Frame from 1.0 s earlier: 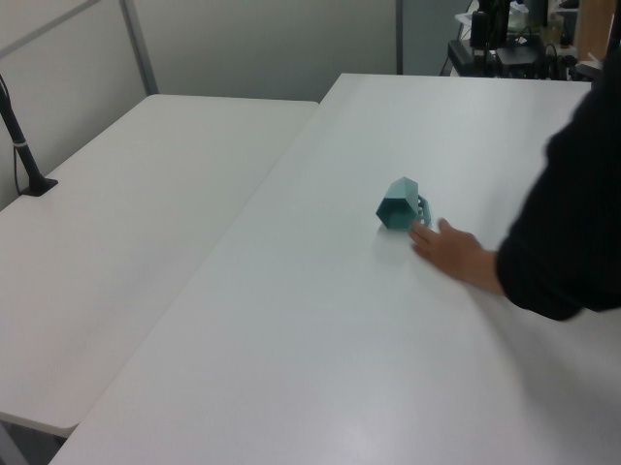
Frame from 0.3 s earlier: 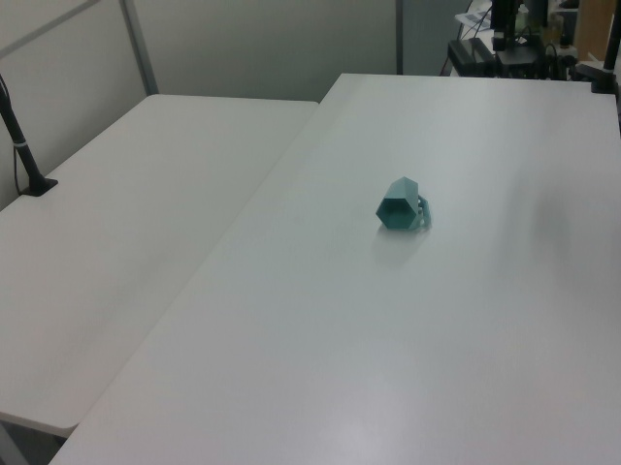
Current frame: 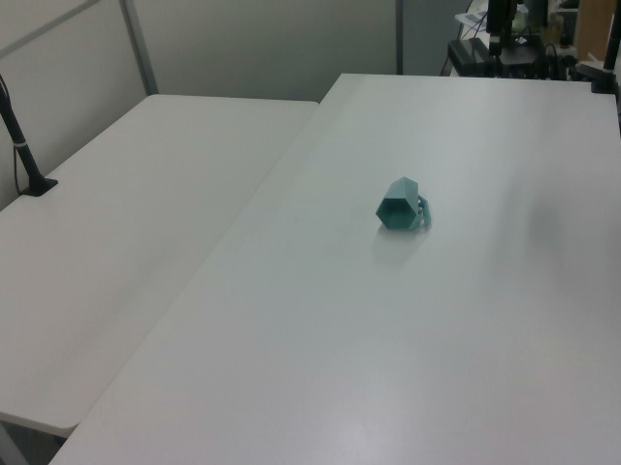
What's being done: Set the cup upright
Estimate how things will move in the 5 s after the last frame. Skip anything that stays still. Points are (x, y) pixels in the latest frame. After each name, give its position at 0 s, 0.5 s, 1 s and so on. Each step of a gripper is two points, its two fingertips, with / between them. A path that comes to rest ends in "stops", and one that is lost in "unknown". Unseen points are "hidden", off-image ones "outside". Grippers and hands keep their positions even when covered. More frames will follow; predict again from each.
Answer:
teal hexagonal mug: (402, 203) (402, 203) (402, 203) (402, 203) hidden hidden hidden hidden hidden (401, 170) (420, 151)
gripper: (506, 39)/(496, 53) (477, 57)/(462, 76) (434, 97)/(419, 137) (408, 132)/(397, 179) (403, 179)/(400, 225) (401, 181)/(395, 223) (399, 177)/(394, 212) (398, 187)/(397, 197) (397, 187)/(396, 192) (399, 154)/(399, 156) (428, 134)/(426, 135)

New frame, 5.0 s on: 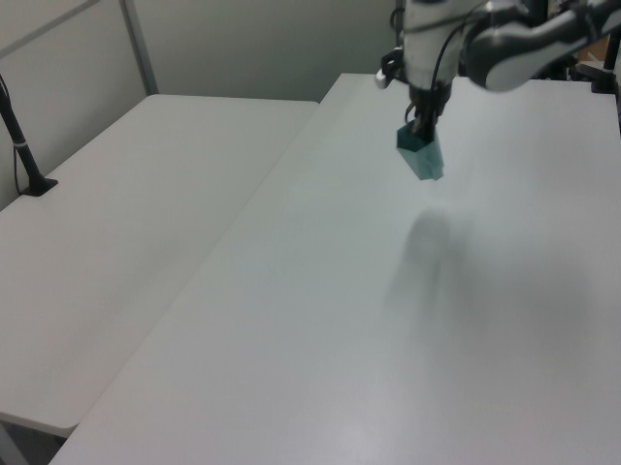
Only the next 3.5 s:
teal hexagonal mug: (420, 151) (448, 151) (457, 172) (450, 184) (449, 190) stops
gripper: (427, 134)/(426, 135) (457, 137)/(456, 138) (467, 160)/(465, 161) (457, 173)/(456, 174) (457, 176)/(456, 178) (461, 169)/(449, 179) (466, 119)/(445, 133) (476, 60)/(459, 73)

